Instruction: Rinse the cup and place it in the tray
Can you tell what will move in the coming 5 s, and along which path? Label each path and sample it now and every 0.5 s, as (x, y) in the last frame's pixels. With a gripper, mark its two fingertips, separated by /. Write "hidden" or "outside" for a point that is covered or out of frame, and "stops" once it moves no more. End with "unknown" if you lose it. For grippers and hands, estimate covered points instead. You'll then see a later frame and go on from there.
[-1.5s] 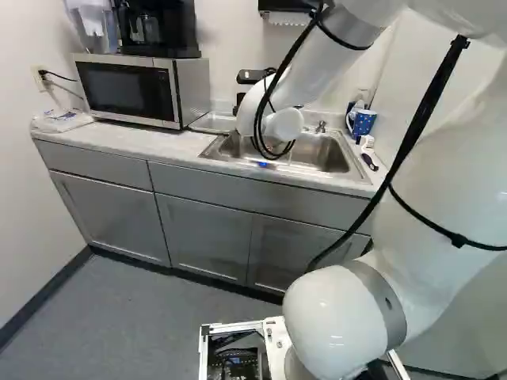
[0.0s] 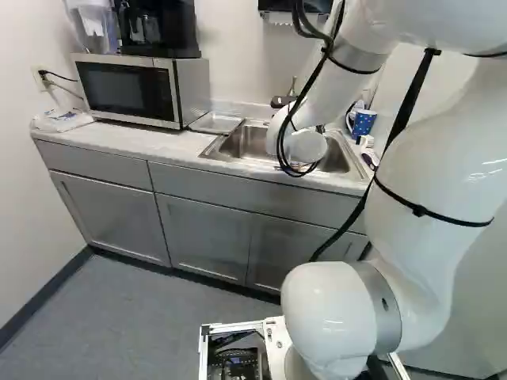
robot gripper: (273, 124)/(301, 127) (276, 125)/(305, 128) (280, 126)/(308, 129) stops

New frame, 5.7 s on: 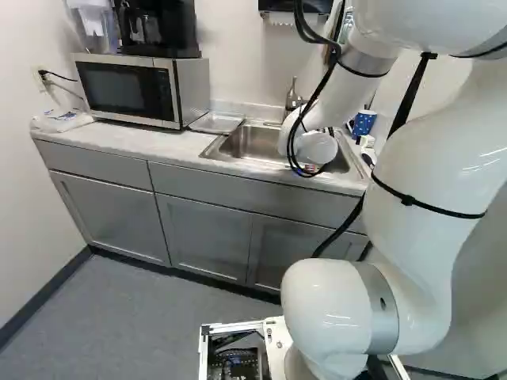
robot gripper: (284, 127)/(312, 130) (284, 127)/(312, 130) (281, 127)/(309, 130) (273, 125)/(300, 128) (263, 120)/(291, 123) (253, 114)/(281, 117) (247, 106)/(274, 111) (248, 101)/(271, 112) (250, 98)/(269, 115) (252, 96)/(266, 117) (254, 94)/(264, 118)

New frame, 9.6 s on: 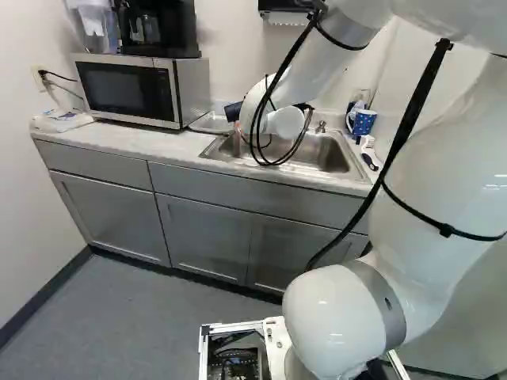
robot gripper: (257, 93)/(261, 119) (254, 94)/(264, 118) (252, 96)/(266, 117) (249, 99)/(269, 114) (247, 101)/(272, 111) (246, 103)/(273, 108) (242, 103)/(268, 106) (232, 102)/(258, 105) (222, 101)/(247, 103) (219, 103)/(242, 105) (217, 105)/(239, 107)

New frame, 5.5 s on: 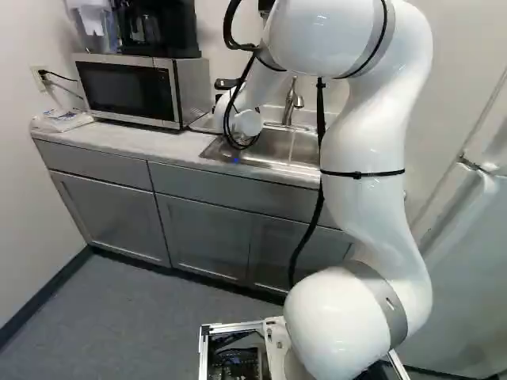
robot gripper: (215, 108)/(236, 110) (213, 107)/(239, 109) (208, 102)/(244, 106) (207, 95)/(245, 98) (206, 87)/(245, 90) (210, 79)/(249, 82) (221, 71)/(260, 74) (232, 66)/(271, 70) (241, 65)/(279, 68) (248, 63)/(286, 66) (254, 61)/(291, 61)

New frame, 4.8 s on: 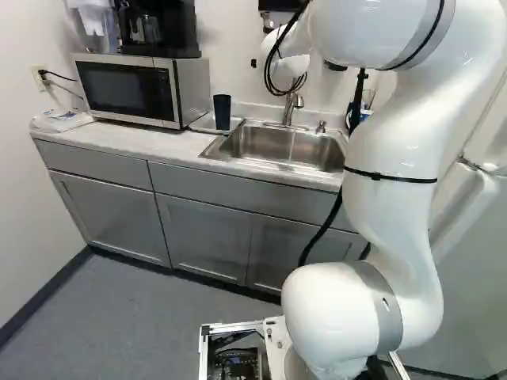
robot gripper: (252, 62)/(289, 63) (257, 59)/(294, 58) (262, 63)/(297, 57) (263, 65)/(296, 57) (262, 67)/(295, 58) (263, 69)/(296, 59) (263, 70)/(298, 60) (264, 71)/(299, 61) (264, 72)/(300, 62) (266, 75)/(302, 64) (270, 85)/(307, 73)

